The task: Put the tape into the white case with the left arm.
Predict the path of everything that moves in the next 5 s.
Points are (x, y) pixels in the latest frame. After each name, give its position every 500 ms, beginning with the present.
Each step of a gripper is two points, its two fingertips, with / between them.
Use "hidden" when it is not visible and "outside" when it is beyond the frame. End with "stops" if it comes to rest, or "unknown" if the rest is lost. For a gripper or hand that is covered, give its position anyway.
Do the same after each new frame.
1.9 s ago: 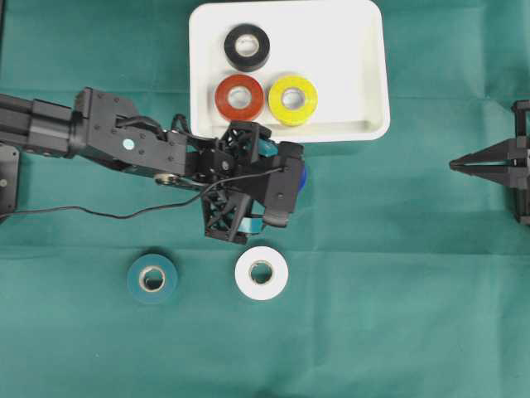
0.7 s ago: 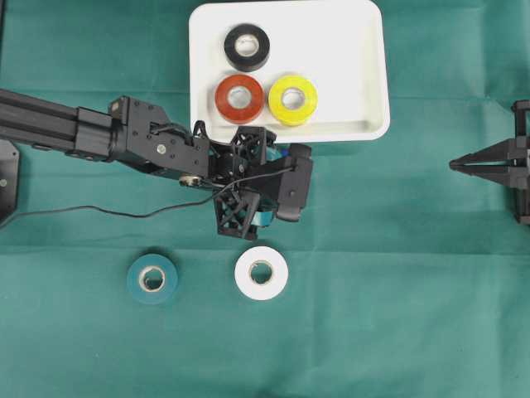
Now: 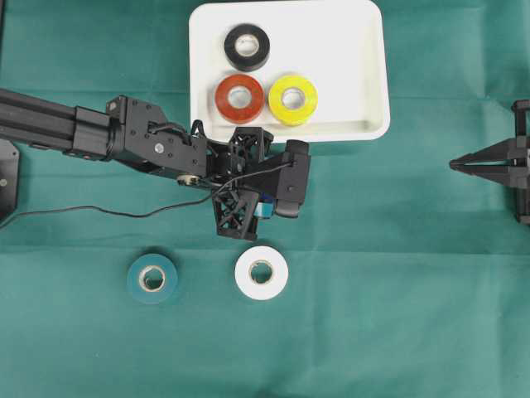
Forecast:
blue tape roll: (280, 176) (270, 172) (259, 154) (280, 93) (297, 55) (302, 53) stops
robot's left gripper: (269, 197)/(267, 210) (263, 193)/(260, 207) (256, 179)/(252, 195) (276, 111)/(274, 126) (297, 72)/(297, 86) (298, 52)/(296, 101) (275, 55)/(272, 109) (229, 73)/(228, 128) (191, 96)/(187, 154) (164, 115)/(160, 173) (164, 122)/(158, 180)

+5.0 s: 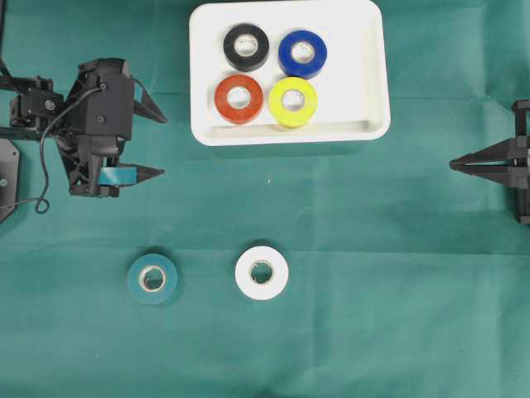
white tape roll: (261, 273) (261, 273) (261, 273) (261, 273) (261, 273) (261, 273) (261, 273) (261, 269) (262, 264) (258, 254) (251, 241)
robot's left gripper: (164, 121)/(159, 179) (162, 171)/(147, 228) (161, 182)/(144, 239) (199, 192)/(183, 248) (250, 218)/(233, 272) (269, 232)/(251, 285) (273, 235)/(256, 285) (276, 230)/(261, 279) (273, 239)/(265, 265) (265, 243)/(260, 257) (260, 230)/(254, 245)

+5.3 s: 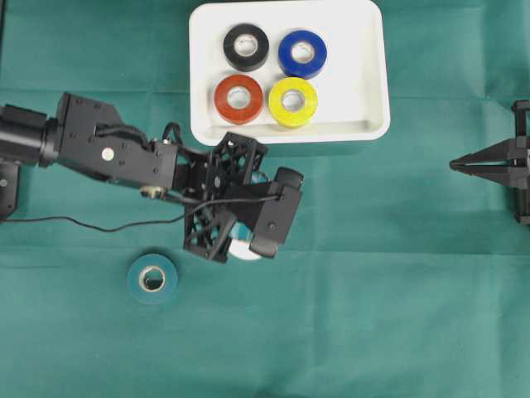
white tape roll: (248, 234) (280, 162) (325, 119) (347, 107) (346, 102) (344, 97) (342, 93) stops
robot's left gripper: (262, 212)/(256, 226) (287, 136)/(283, 151) (338, 101)/(334, 115) (359, 89)/(355, 103) (360, 74)/(348, 125) (333, 105)/(317, 158) (270, 142)/(255, 197) (210, 153)/(197, 208) (159, 158)/(145, 213) (126, 156)/(111, 211) (122, 171)/(104, 225)

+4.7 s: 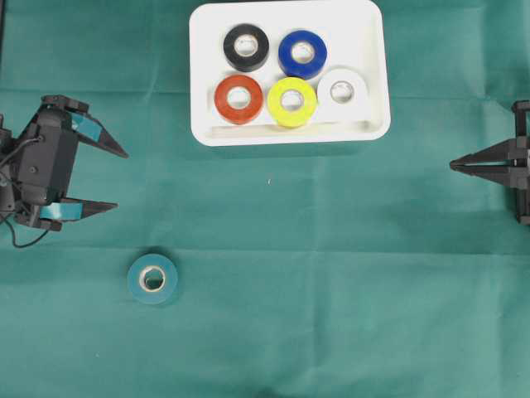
teal tape roll: (152, 279) (152, 279) (152, 279) (152, 279) (152, 279) (152, 279) (155, 274) (166, 254) (178, 233) (204, 194) (248, 131)
robot's left gripper: (124, 156)/(110, 211) (119, 181)/(99, 235) (126, 186)/(105, 239) (147, 220)/(122, 270) (167, 236)/(143, 284) (173, 241)/(150, 287) (172, 256)/(161, 277) (167, 261)/(162, 272) (174, 244)/(168, 257) (205, 169)/(202, 182) (251, 109)/(251, 122)

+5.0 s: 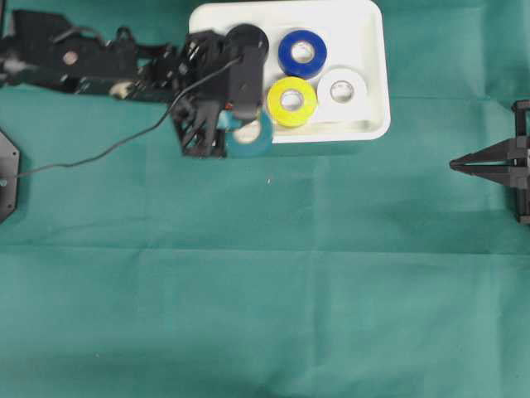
teal tape roll: (248, 132) (286, 84) (319, 71) (321, 73) (323, 75) stops
robot's left gripper: (251, 110)/(250, 123) (288, 64)/(288, 76) (320, 51)/(320, 64) (324, 45)/(326, 64) (317, 31)/(324, 86) (284, 51)/(289, 107) (240, 83)/(246, 140) (207, 112)/(211, 170) (171, 126)/(171, 185) (130, 127)/(128, 186) (114, 126)/(111, 186)

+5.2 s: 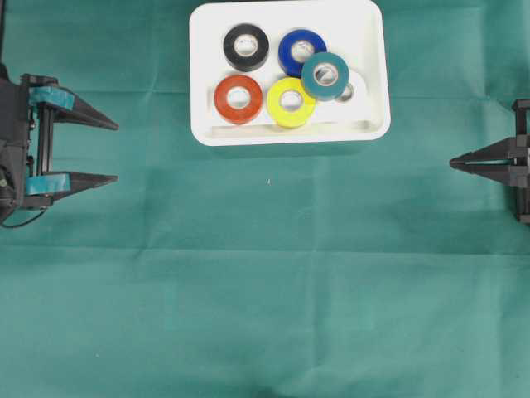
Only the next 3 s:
robot's left gripper: (113, 126)/(110, 186) (98, 125)/(92, 187) (79, 125)/(73, 187) (74, 127)/(68, 189) (70, 128)/(64, 189) stops

